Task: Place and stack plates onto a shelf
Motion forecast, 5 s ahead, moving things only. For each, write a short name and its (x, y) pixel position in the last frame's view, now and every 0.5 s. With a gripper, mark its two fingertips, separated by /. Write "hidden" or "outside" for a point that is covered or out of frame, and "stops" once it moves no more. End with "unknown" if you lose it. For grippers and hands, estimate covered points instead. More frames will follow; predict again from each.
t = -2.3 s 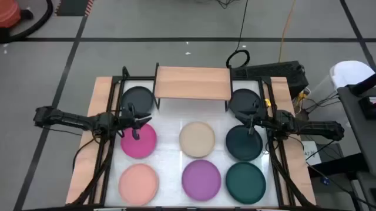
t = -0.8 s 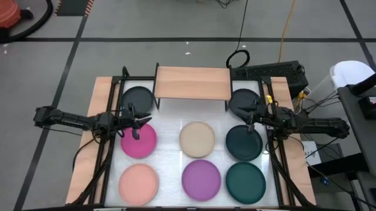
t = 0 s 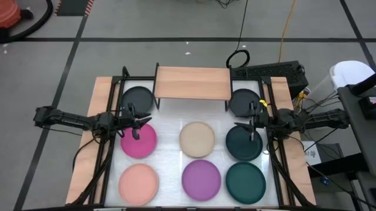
dark gray plate: (245, 103) (245, 103) (245, 103) (245, 98) (246, 86) (247, 74) (235, 74) (220, 78) (209, 82) (213, 84) (213, 85)
robot's right gripper: (233, 121)/(234, 116) (232, 125)/(233, 120) (235, 120)/(237, 116) (237, 117)/(240, 114) (239, 110)/(239, 110) (240, 86)/(240, 86) (211, 91)/(211, 91) (204, 97)/(204, 97) (205, 98)/(205, 98) (203, 100)/(204, 97) (208, 103)/(209, 100)

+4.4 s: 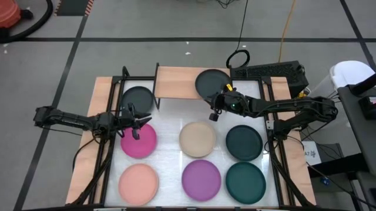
robot's left gripper: (151, 115)/(152, 118) (151, 115)/(152, 118) (151, 115)/(152, 118) (151, 115)/(152, 118) (151, 115)/(152, 118) (151, 115)/(152, 118) (150, 113)/(151, 117) (145, 108)/(145, 111) (142, 102)/(143, 105) (144, 103)/(146, 106) (146, 108)/(147, 112)
robot's right gripper: (204, 100)/(205, 97) (206, 101)/(207, 97) (215, 127)/(215, 124) (226, 129)/(226, 126) (229, 131)/(228, 128) (229, 131)/(228, 128) (229, 131)/(228, 128) (229, 129)/(228, 126) (227, 131)/(226, 128) (225, 129)/(225, 126) (226, 125)/(226, 122)

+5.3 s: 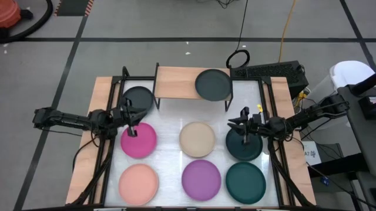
beige plate: (197, 139) (197, 139) (197, 139) (197, 139) (197, 139) (197, 139) (197, 139) (197, 138) (196, 134) (198, 113) (207, 83)
robot's left gripper: (147, 110)/(147, 113) (158, 113)/(158, 117) (177, 125)/(177, 129) (182, 124)/(182, 128) (183, 138)/(183, 142) (188, 150)/(186, 153) (188, 152)/(187, 155) (185, 151)/(184, 154) (186, 148)/(186, 149) (190, 135)/(190, 135) (197, 101)/(197, 101)

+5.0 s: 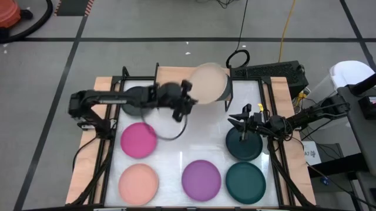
robot's left gripper: (197, 101)/(197, 101) (203, 96)/(203, 97) (203, 89)/(203, 95) (200, 83)/(201, 92) (190, 95)/(191, 105) (182, 108)/(183, 117) (182, 107)/(183, 116) (182, 108)/(184, 117) (185, 111)/(187, 120) (190, 112)/(191, 121) (195, 116)/(196, 125)

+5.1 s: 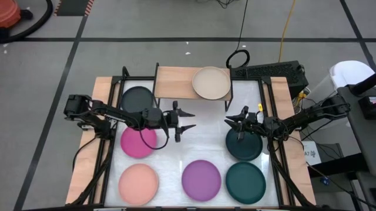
dark teal plate: (244, 143) (244, 143) (244, 143) (243, 143) (243, 142) (242, 142) (240, 140) (236, 137) (231, 138) (224, 139) (219, 137)
robot's left gripper: (195, 116)/(196, 125) (195, 116)/(195, 125) (177, 101)/(180, 110) (166, 96)/(170, 104) (163, 95)/(167, 102) (164, 97)/(168, 104) stops
robot's right gripper: (224, 120)/(225, 118) (217, 125)/(218, 122) (223, 131)/(224, 128) (229, 137)/(230, 134) (233, 126)/(234, 124) (238, 125)/(240, 123) (237, 126)/(241, 122) (239, 128)/(242, 125) (234, 127)/(235, 126) (231, 126)/(232, 125) (225, 122)/(225, 122)

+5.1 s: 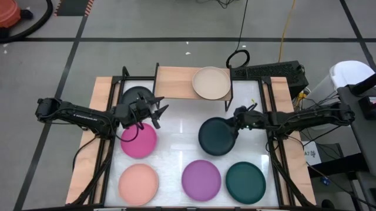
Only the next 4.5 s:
dark teal plate: (217, 137) (210, 118) (212, 91) (211, 82) (210, 86) stops
robot's left gripper: (165, 98)/(169, 105) (164, 97)/(168, 104) (163, 94)/(167, 101) (162, 93)/(166, 100) (164, 96)/(168, 103) (169, 109)/(171, 118) (169, 117)/(171, 125) (152, 119)/(156, 125) (145, 110)/(149, 116) (145, 111)/(150, 116)
robot's right gripper: (224, 121)/(224, 121) (221, 102)/(221, 102) (228, 74)/(228, 74) (223, 75)/(224, 74) (219, 77)/(221, 73) (219, 119)/(218, 113) (223, 122)/(223, 116) stops

